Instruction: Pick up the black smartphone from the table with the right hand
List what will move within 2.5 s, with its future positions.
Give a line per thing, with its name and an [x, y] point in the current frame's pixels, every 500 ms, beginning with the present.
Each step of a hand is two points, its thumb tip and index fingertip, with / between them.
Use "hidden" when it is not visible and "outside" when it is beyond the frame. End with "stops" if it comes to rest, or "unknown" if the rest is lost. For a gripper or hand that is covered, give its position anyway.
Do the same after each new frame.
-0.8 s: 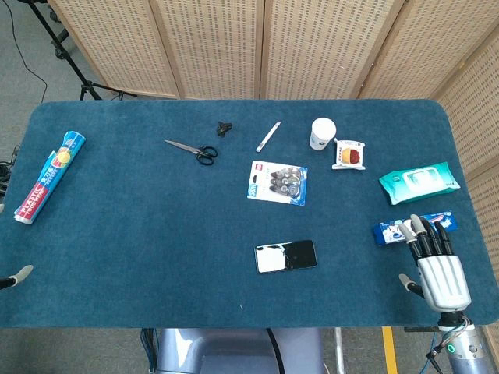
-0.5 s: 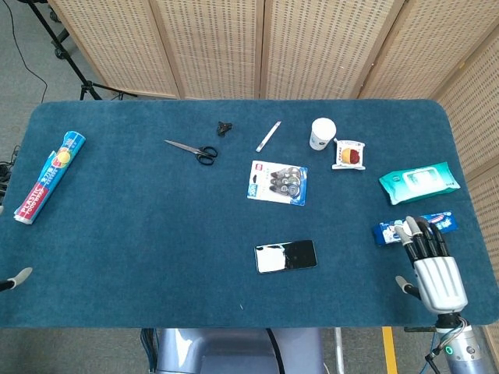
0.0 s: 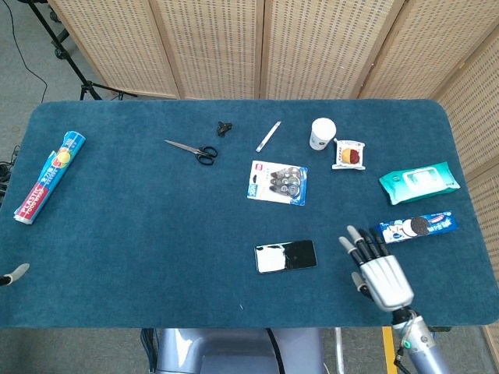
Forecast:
black smartphone: [285, 256] [285, 256] [285, 256] [285, 255] [283, 249] [284, 236]
right robot hand: [353, 273]/[341, 238] [297, 284]/[277, 250] [289, 273]/[270, 241] [286, 270]/[268, 239] [282, 263]/[271, 242] [278, 246]/[269, 226]

